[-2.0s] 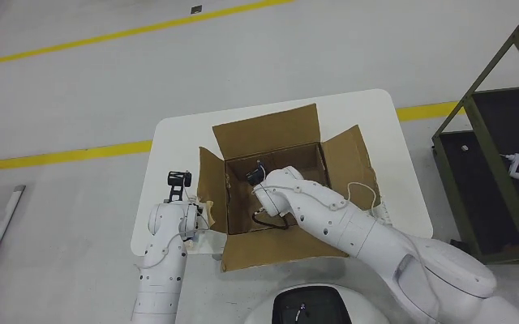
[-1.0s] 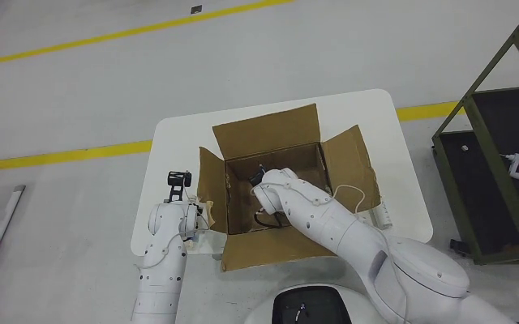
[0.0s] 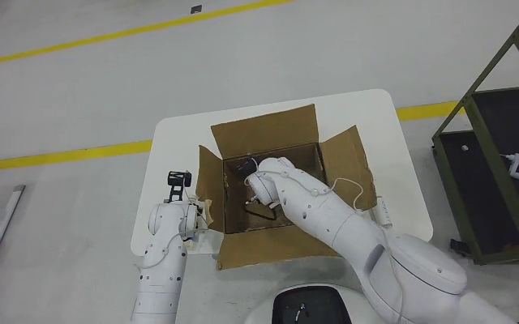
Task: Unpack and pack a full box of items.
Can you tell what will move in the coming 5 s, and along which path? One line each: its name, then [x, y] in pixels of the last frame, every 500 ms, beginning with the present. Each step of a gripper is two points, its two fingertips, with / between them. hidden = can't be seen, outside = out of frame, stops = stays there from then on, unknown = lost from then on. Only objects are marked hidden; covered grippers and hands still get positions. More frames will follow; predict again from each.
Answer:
round metal flange: hidden hidden [289, 188] [304, 170] [327, 164] [358, 163] [426, 164] [412, 189] [404, 200] [400, 204] [399, 206]
robot's right gripper: [266, 199]/[272, 195] [275, 186]/[282, 183] [286, 194]/[292, 191] [301, 171]/[306, 169] [336, 167]/[336, 165] [352, 156]/[353, 156] [431, 166]/[439, 167] [408, 191]/[416, 190] [402, 203]/[409, 202] [399, 205]/[407, 204] [391, 200]/[411, 197]

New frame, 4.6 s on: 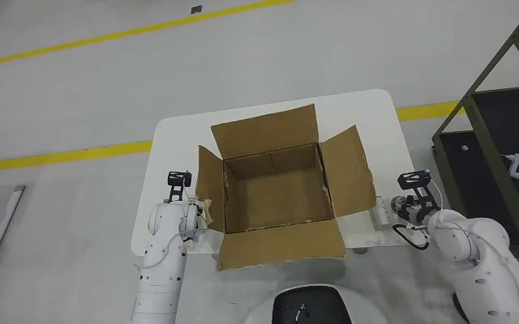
robot's left gripper: [162, 207]/[205, 210] [162, 207]/[205, 210] [162, 207]/[205, 210] [162, 207]/[205, 210] [150, 199]/[195, 198] [135, 185]/[184, 185] [143, 189]/[192, 193] [152, 196]/[197, 202] [158, 222]/[198, 230] [161, 228]/[200, 236] [164, 230]/[202, 237]
robot's right gripper: [395, 205]/[409, 203] [393, 190]/[412, 189] [419, 137]/[419, 137] [421, 131]/[421, 131] [403, 131]/[404, 131] [390, 127]/[390, 127] [380, 126]/[380, 126] [376, 126]/[376, 126] [373, 128]/[373, 128] [377, 129]/[377, 128] [384, 128]/[384, 127]

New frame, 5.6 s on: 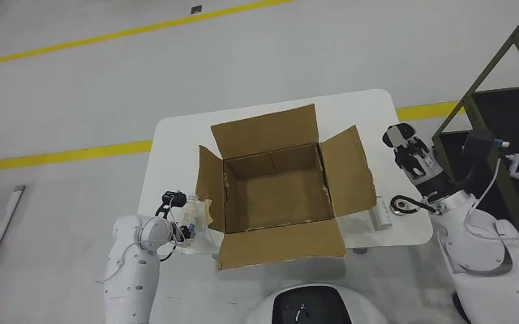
clear plastic water bottle: [189, 221] [163, 181] [176, 157] [214, 163] [226, 168] [245, 175] [265, 183] [271, 189] [268, 195] [265, 201] [273, 203]
robot's left gripper: [176, 231]/[194, 234] [155, 203]/[175, 204] [168, 163]/[186, 167] [213, 178]/[226, 187] [232, 185]/[245, 195] [257, 194]/[272, 195] [260, 196]/[275, 197] [260, 201]/[276, 194] [255, 210]/[272, 204] [253, 214]/[276, 206] [249, 207]/[286, 195]
robot's right gripper: [388, 127]/[388, 126] [387, 129]/[387, 129] [388, 130]/[388, 130] [390, 129]/[390, 129] [388, 132]/[388, 132] [391, 134]/[391, 134] [379, 138]/[379, 138] [373, 139]/[373, 139] [364, 139]/[364, 139] [363, 138]/[363, 138] [373, 133]/[373, 133]

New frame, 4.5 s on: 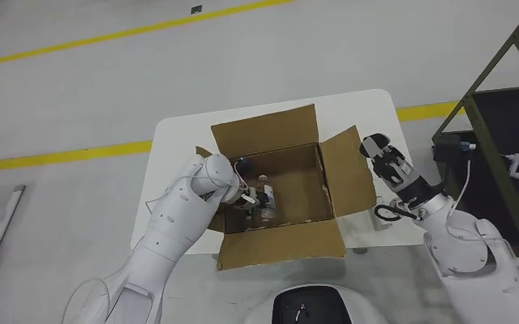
clear plastic water bottle: [265, 201] [273, 203] [279, 204] stops
robot's left gripper: [253, 214]/[276, 206] [249, 207]/[286, 195] [235, 177]/[272, 178] [187, 167]/[230, 167] [179, 171]/[223, 169] stops
robot's right gripper: [363, 138]/[363, 138] [373, 133]/[373, 133] [378, 132]/[379, 132] [372, 134]/[373, 134] [399, 130]/[399, 130] [431, 168]/[431, 168] [433, 177]/[433, 177] [426, 186]/[426, 186] [411, 199]/[412, 199] [391, 201]/[408, 199] [371, 207]/[424, 201]

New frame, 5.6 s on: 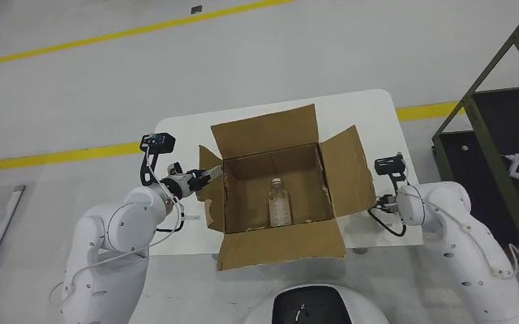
white spray bottle: [381, 210] [381, 210] [381, 210] [389, 194] [403, 169] [405, 150] [364, 158] [322, 165] [289, 176] [267, 190] [250, 205]
robot's left gripper: [178, 171]/[223, 169] [178, 171]/[223, 169] [178, 171]/[223, 169] [178, 171]/[223, 169] [179, 171]/[223, 169] [178, 171]/[223, 169] [179, 171]/[223, 169] [178, 171]/[223, 169] [147, 158]/[197, 153] stops
robot's right gripper: [369, 205]/[419, 200] [371, 208]/[399, 205] [363, 212]/[395, 207] [371, 211]/[382, 209] [380, 187]/[391, 189] [397, 150]/[401, 152] [318, 165]/[324, 166] [316, 167]/[322, 167] [272, 183]/[280, 183] [257, 196]/[265, 196] [243, 197]/[267, 196]

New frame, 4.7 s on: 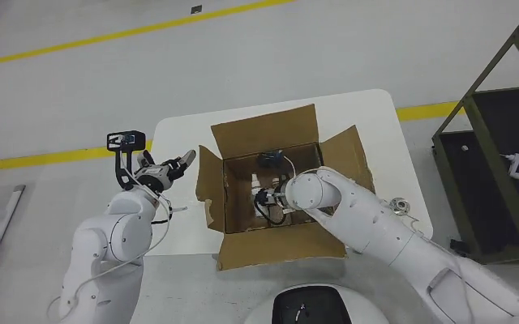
round metal flange: [399, 207] hidden [399, 207] [399, 207] [399, 207] [399, 207] [399, 207] [399, 207] [399, 207] [398, 205] [398, 185]
white spray bottle: [258, 196] [246, 210] stops
robot's right gripper: [250, 199]/[265, 198] [246, 189]/[258, 189] [332, 139]/[333, 139] [424, 180]/[424, 180] [416, 203]/[416, 202] [404, 198]/[422, 194] [393, 203]/[416, 197] [393, 208]/[415, 202] [390, 209]/[411, 204] [395, 208]/[404, 205] [393, 182]/[400, 182]

